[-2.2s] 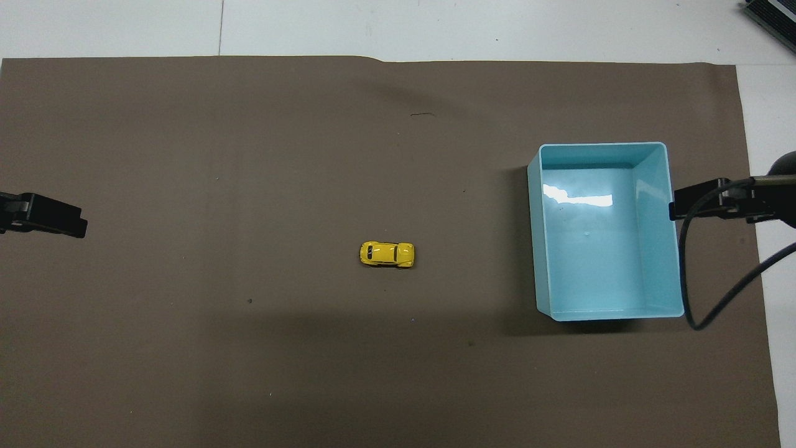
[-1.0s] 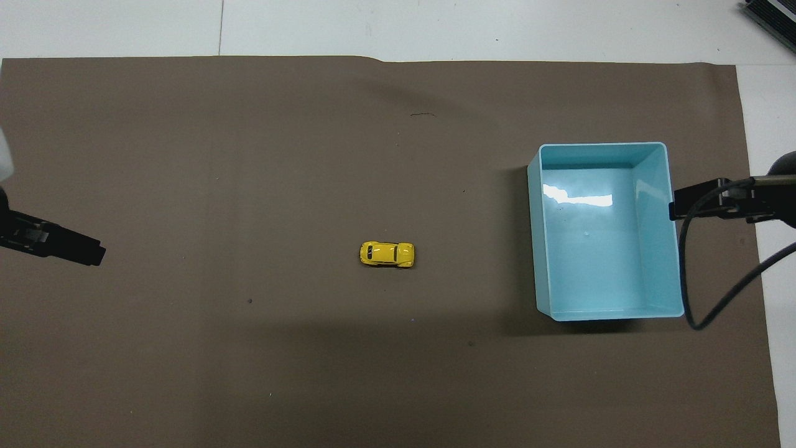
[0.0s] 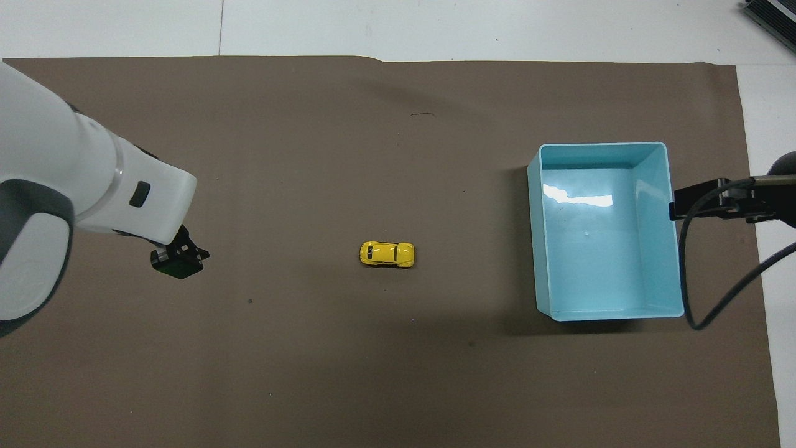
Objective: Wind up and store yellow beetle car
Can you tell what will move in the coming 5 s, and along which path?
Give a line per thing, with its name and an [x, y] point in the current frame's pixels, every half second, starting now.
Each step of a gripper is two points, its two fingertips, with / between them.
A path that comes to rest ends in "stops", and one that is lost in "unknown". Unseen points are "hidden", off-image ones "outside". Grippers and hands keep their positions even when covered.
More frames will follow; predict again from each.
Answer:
yellow beetle toy car: [387, 254] [387, 254] [387, 254] [387, 254] hidden hidden hidden hidden hidden hidden [285, 239]
robot's left gripper: [198, 253]/[174, 195] [268, 248]/[253, 192] [334, 252]/[328, 202] [371, 269]/[368, 227] [392, 281]/[389, 242] [387, 265]/[385, 243] [382, 262]/[380, 244] [358, 259]/[358, 241] [333, 254]/[333, 236] [308, 248]/[308, 230] [284, 243]/[286, 225]

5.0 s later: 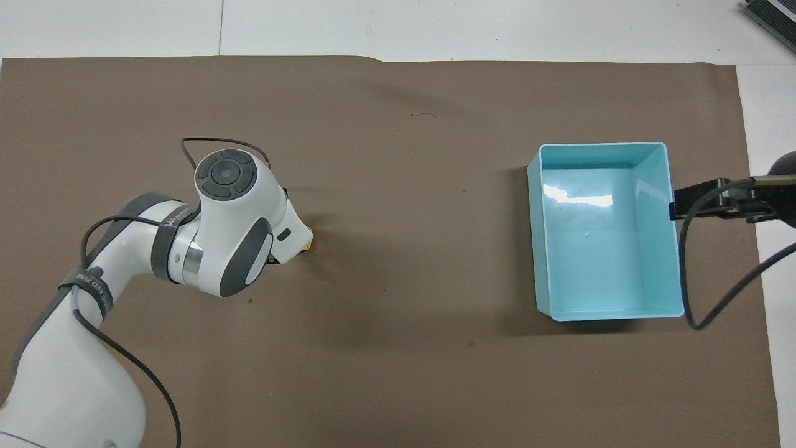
yellow beetle toy car: [285, 239] [316, 239] [474, 243] [500, 243] stops
robot's left gripper: [284, 243]/[285, 225] [267, 254]/[260, 207] [225, 210]/[177, 185] [161, 169]/[97, 166] [89, 193]/[13, 191] [79, 203]/[3, 202] stops
robot's right gripper: [748, 214]/[675, 211] [748, 214]/[675, 211] [756, 216]/[684, 213] [748, 216]/[678, 224] [681, 222]/[633, 267] [620, 209]/[604, 271] [565, 215]/[561, 272] [544, 215]/[545, 266] [526, 216]/[526, 265] [513, 216]/[514, 262] [501, 223]/[503, 261]

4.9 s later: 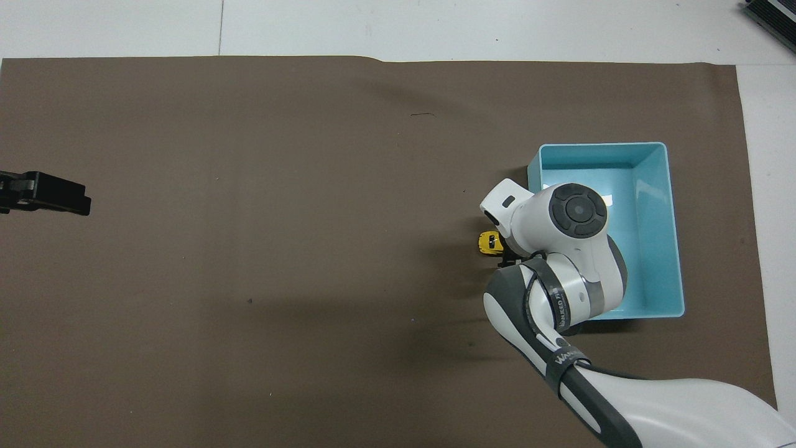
yellow beetle toy car: [506, 243] [498, 241] [466, 227] [473, 226] [512, 220] [568, 218] [606, 220] [626, 231] [607, 238] [591, 242] [585, 244]
robot's right gripper: [502, 221]/[504, 262] [492, 228]/[494, 250] [462, 213]/[461, 237] [467, 213]/[466, 237] [507, 206]/[507, 231] [577, 199]/[578, 224] [599, 206]/[601, 231] [618, 218]/[621, 242] [601, 226]/[603, 249] [583, 231]/[586, 253] [578, 230]/[581, 254]

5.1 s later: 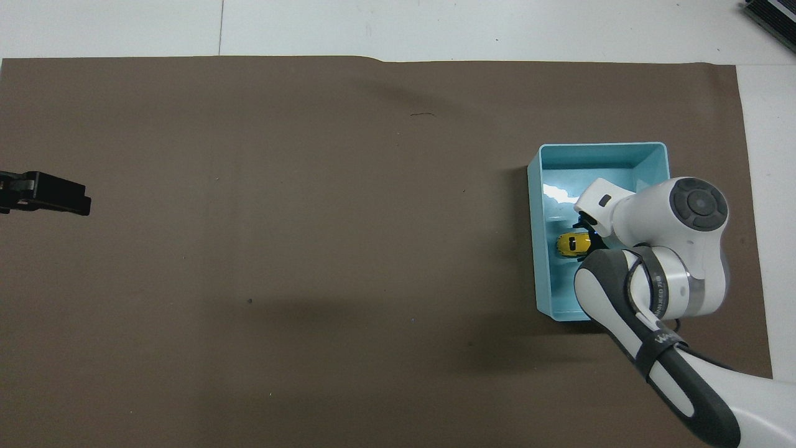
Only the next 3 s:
robot's right gripper: [578, 228]/[583, 256] [592, 202]/[599, 247] [622, 176]/[625, 226] [685, 159]/[666, 214] [710, 162]/[666, 206] [725, 165]/[665, 191] [737, 175]/[670, 188]

